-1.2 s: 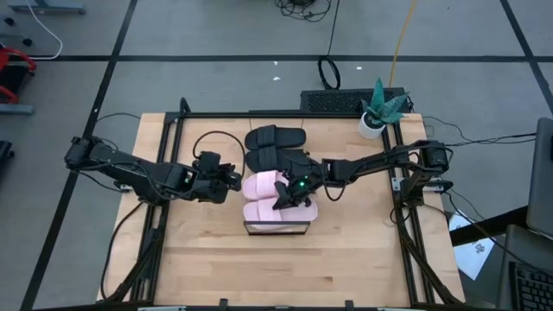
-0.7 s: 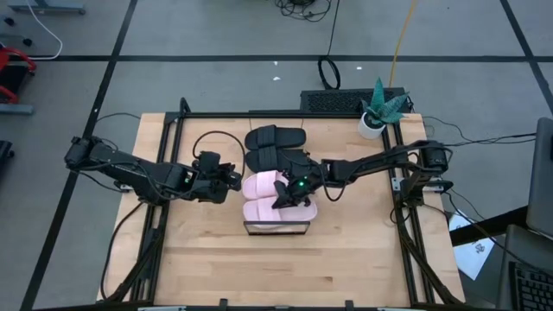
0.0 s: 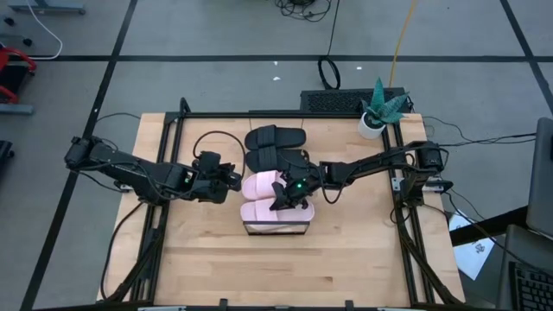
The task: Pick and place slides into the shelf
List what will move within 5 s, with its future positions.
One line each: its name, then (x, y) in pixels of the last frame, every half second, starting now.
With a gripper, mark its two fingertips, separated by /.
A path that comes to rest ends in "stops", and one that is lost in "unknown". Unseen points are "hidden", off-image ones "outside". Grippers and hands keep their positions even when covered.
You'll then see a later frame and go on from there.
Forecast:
robot's left gripper: (231, 164)/(235, 165) (231, 164)/(235, 165) (232, 165)/(235, 166) (232, 165)/(235, 166) (232, 165)/(235, 166) (232, 165)/(235, 166) (231, 165)/(234, 167) (219, 180)/(221, 183) (206, 188)/(205, 192) (221, 207)/(220, 211) (226, 190)/(224, 193)
robot's right gripper: (270, 210)/(270, 210) (270, 209)/(271, 209) (270, 209)/(270, 209) (269, 208)/(271, 209) (268, 208)/(272, 209) (269, 207)/(272, 209) (282, 200)/(286, 201) (324, 166)/(326, 163) (360, 173)/(359, 168) (353, 175)/(352, 170) (354, 163)/(355, 159)

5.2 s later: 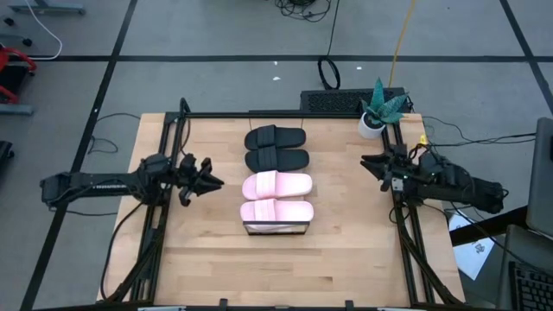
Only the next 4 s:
robot's right gripper: (361, 162)/(362, 158) (348, 165)/(349, 161) stops

